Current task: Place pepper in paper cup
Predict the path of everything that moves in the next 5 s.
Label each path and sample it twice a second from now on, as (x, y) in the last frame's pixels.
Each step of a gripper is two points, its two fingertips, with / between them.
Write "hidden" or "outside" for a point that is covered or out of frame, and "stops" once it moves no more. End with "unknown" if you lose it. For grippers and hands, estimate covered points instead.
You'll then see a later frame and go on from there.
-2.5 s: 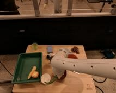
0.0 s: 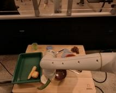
green chili pepper: (45, 85) (45, 86) (45, 86) (44, 86) (44, 86) (43, 85) (42, 84) (42, 84) (42, 84) (42, 83) (45, 82)
robot's right gripper: (50, 81)/(49, 81) (50, 82)/(48, 81) (49, 82)/(48, 82) (49, 82)/(48, 82) (49, 82)/(48, 82) (48, 81)/(47, 81) (46, 80)/(45, 79) (48, 80)/(42, 78) (52, 81)/(39, 77) stops

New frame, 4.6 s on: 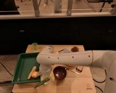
green chili pepper: (42, 83) (46, 81) (47, 82) stops

